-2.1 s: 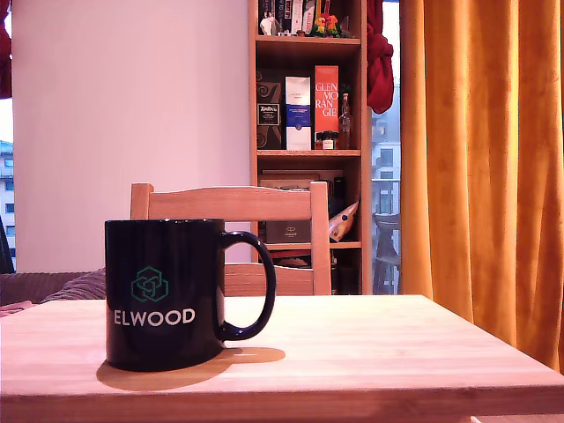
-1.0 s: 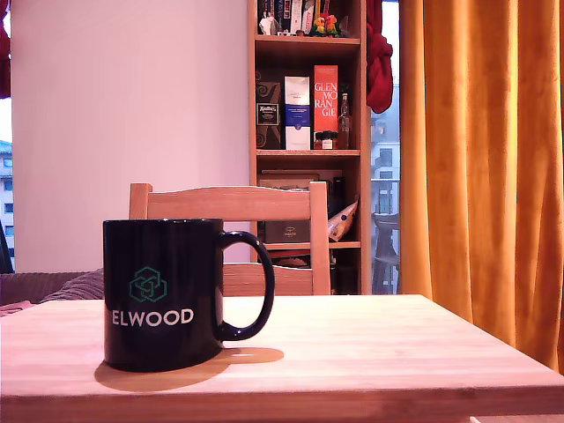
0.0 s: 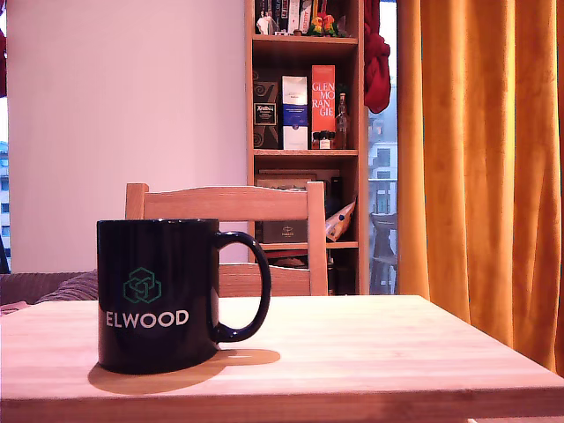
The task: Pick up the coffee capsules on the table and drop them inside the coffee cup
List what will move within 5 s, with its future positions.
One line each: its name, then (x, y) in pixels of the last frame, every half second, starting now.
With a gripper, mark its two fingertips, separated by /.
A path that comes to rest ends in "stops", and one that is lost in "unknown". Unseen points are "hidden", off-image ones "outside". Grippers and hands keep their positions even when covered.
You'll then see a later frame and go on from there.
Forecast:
gripper: outside outside outside outside/(5, 230) outside/(17, 228) outside/(12, 230) outside/(12, 230) outside/(11, 258) (5, 255)/(40, 252) (50, 264)/(79, 262) (65, 286)/(92, 285)

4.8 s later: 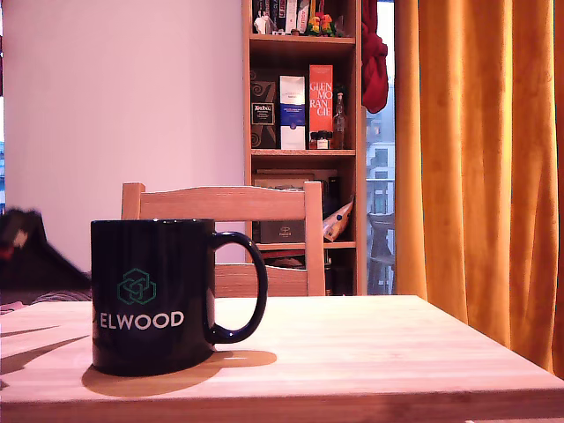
gripper: (61, 284)/(89, 282) (75, 279)/(101, 279) (99, 284)/(122, 283) (122, 274)/(143, 276) (131, 282)/(151, 284) (143, 272)/(163, 275) (145, 280)/(162, 283) (146, 280)/(160, 282) (147, 279)/(160, 281) (148, 278)/(160, 280) (148, 262)/(159, 262)

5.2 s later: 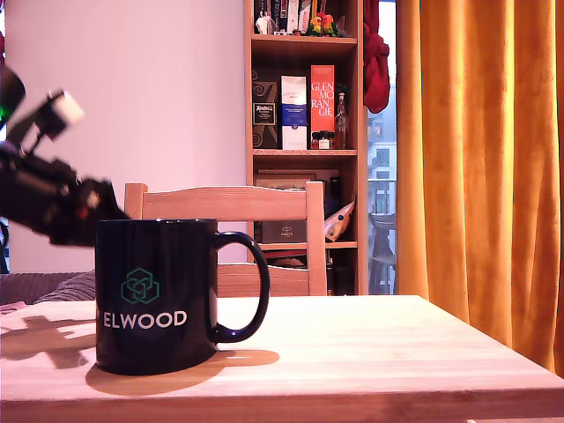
dark brown coffee capsule: hidden (125, 175) (136, 170) (158, 161) (164, 176) (165, 197) (167, 210) hidden hidden hidden hidden
gripper: (145, 248)/(156, 247) (126, 169)/(137, 162) (132, 154)/(140, 140) (157, 148)/(163, 130) (161, 148)/(167, 130) (164, 199)/(172, 183) (164, 198)/(172, 183) (162, 202)/(173, 181) (160, 205)/(174, 179) (167, 188)/(168, 186) (124, 116)/(124, 116)

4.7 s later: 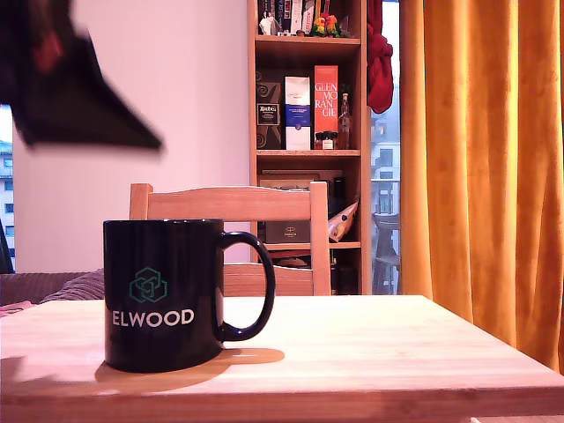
gripper: (159, 139)/(159, 139) (99, 103)/(99, 103) (64, 120)/(64, 120) (61, 120)/(61, 120) (46, 124)/(46, 124) outside (16, 198)/(32, 188) (43, 244)/(92, 219) (56, 268)/(104, 245) (79, 282)/(124, 262) (89, 316)/(133, 295)

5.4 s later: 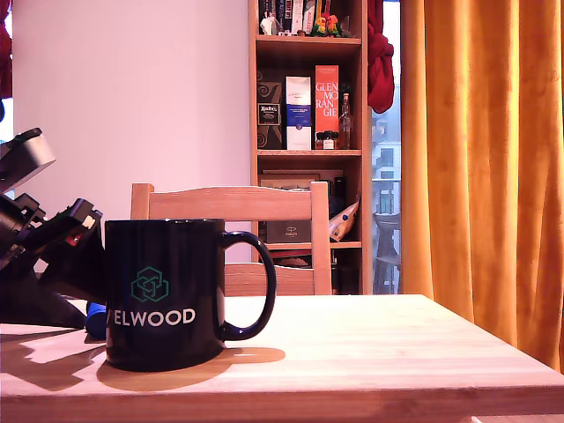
blue coffee capsule: (105, 314) (105, 314) (106, 313) (108, 310) (109, 307) hidden (105, 182) (117, 153) (156, 156) (177, 182) (175, 191)
gripper: (85, 325)/(130, 307) (89, 327)/(133, 307) (96, 330)/(122, 318) (90, 324)/(110, 317) (100, 324)/(119, 316) (99, 261)/(117, 251) (82, 190)/(99, 178) (93, 176)/(110, 163) (146, 171)/(162, 156) (157, 206)/(174, 192) (155, 211)/(171, 198)

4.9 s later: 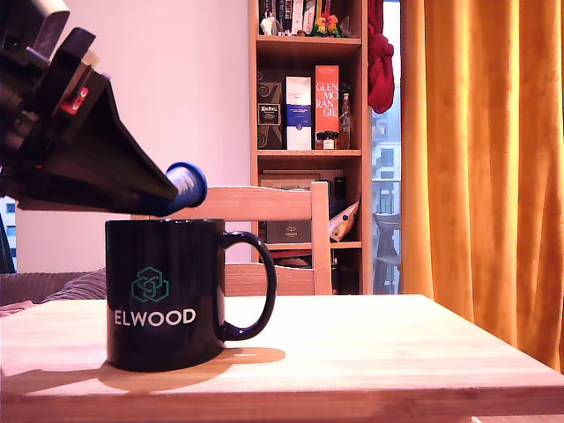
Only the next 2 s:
gripper: (156, 207)/(173, 194) (151, 217)/(168, 204) (146, 218)/(178, 192) (147, 191)/(166, 174) (100, 115)/(100, 115)

